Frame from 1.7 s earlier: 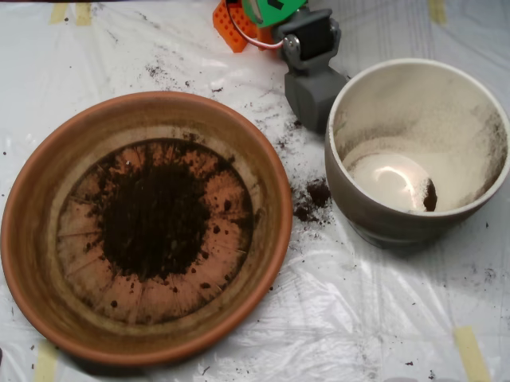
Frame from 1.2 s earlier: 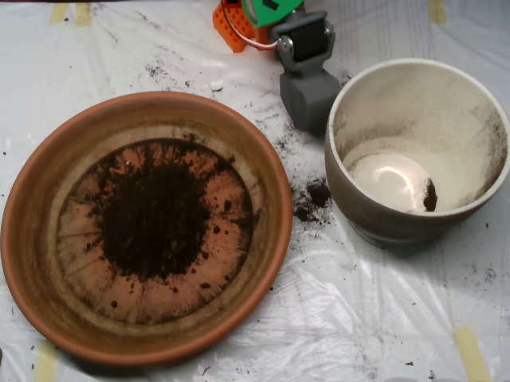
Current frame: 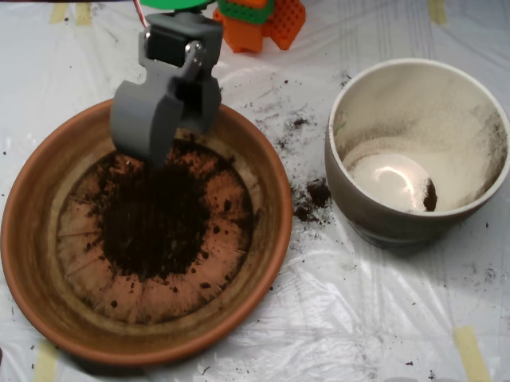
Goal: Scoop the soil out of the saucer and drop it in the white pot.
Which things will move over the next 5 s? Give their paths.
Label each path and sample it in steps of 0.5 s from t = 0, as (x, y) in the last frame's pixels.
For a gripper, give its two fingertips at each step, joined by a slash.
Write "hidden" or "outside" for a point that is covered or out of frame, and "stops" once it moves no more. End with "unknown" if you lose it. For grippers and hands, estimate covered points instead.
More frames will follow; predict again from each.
gripper: (168, 138)/(132, 148) (144, 140)/(93, 156) (131, 172)/(71, 214) (143, 190)/(95, 242) (125, 192)/(96, 218) (121, 193)/(119, 194) (127, 191)/(126, 193) (145, 184)/(143, 186) (210, 168)/(209, 170) (308, 134)/(309, 134) (405, 119)/(422, 123)

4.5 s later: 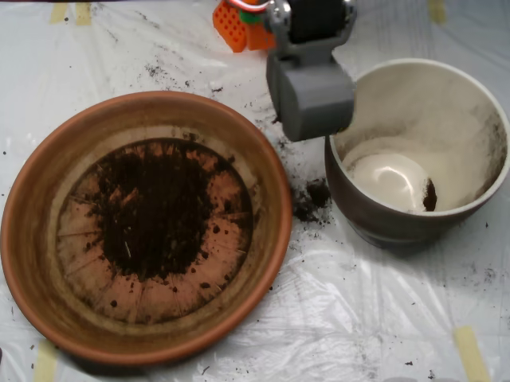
gripper: (308, 134)/(309, 134) (405, 119)/(422, 123) (393, 128)/(455, 147) (333, 133)/(362, 158) (195, 160)/(160, 205) (167, 170)/(116, 224) (149, 190)/(90, 249) (149, 202)/(106, 261) (146, 206)/(129, 226) (143, 204)/(137, 211) (154, 183)/(153, 184)

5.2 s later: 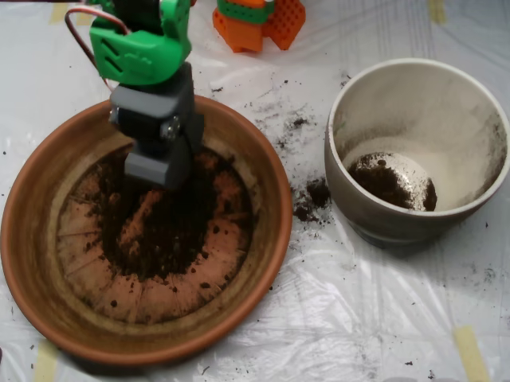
gripper: (161, 177)/(160, 179) (229, 156)/(229, 157) (360, 102)/(361, 102) (402, 107)/(442, 113) (406, 95)/(497, 108) (404, 85)/(494, 94) (245, 108)/(233, 129) (153, 148)/(97, 184) (136, 165)/(78, 206) (118, 175)/(84, 200) (145, 172)/(142, 175)

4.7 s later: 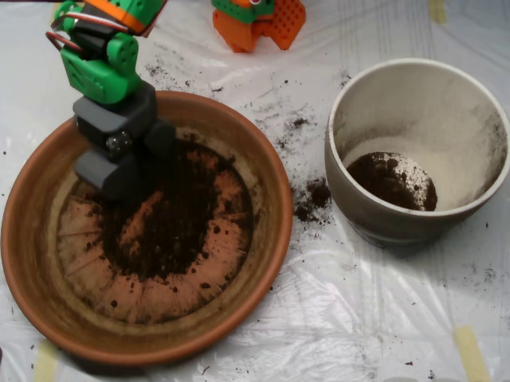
gripper: (125, 174)/(107, 187) (151, 174)/(150, 174) (158, 167)/(158, 167) (236, 117)/(236, 117) (357, 88)/(357, 88) (417, 95)/(460, 100) (405, 97)/(491, 116) (301, 87)/(311, 103) (191, 139)/(156, 185) (179, 165)/(139, 226) (175, 178)/(133, 260)

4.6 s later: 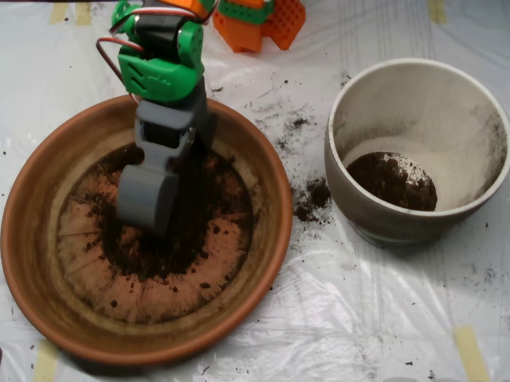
gripper: (178, 166)/(136, 231) (175, 181)/(136, 264) (163, 203)/(133, 274) (158, 212)/(141, 252) (163, 197)/(155, 212) (174, 181)/(174, 181) (215, 156)/(215, 156) (308, 116)/(308, 117) (417, 107)/(418, 107) (406, 109)/(500, 130) (366, 117)/(429, 152)

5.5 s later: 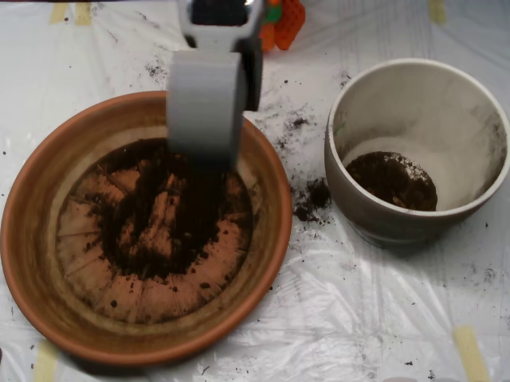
gripper: (225, 121)/(198, 156) (172, 147)/(132, 193) (147, 177)/(106, 232) (130, 190)/(121, 203) (175, 177)/(175, 177) (179, 161)/(179, 161) (295, 116)/(295, 116) (400, 100)/(409, 102) (409, 95)/(471, 106) (393, 93)/(476, 111) (219, 120)/(200, 159)

